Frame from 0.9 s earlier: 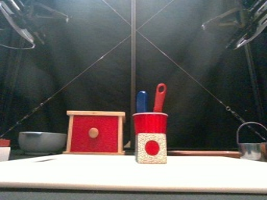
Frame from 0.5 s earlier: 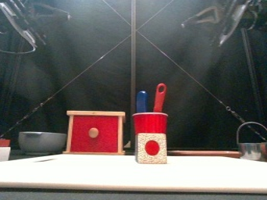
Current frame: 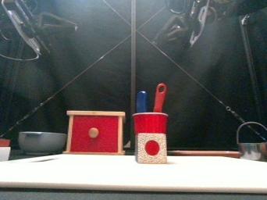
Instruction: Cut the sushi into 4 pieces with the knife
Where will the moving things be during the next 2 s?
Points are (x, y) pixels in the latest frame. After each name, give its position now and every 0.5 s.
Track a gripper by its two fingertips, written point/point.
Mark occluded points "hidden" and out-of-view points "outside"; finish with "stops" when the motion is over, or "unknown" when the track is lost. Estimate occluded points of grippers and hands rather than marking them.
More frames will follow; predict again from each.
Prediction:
left gripper: (76, 29)/(50, 53) (77, 30)/(50, 54) (76, 32)/(49, 56) (76, 34)/(49, 57) (76, 35)/(49, 58)
right gripper: (154, 43)/(177, 56) (151, 70)/(154, 73) (152, 82)/(156, 84) (153, 94)/(157, 96) (153, 103)/(159, 105)

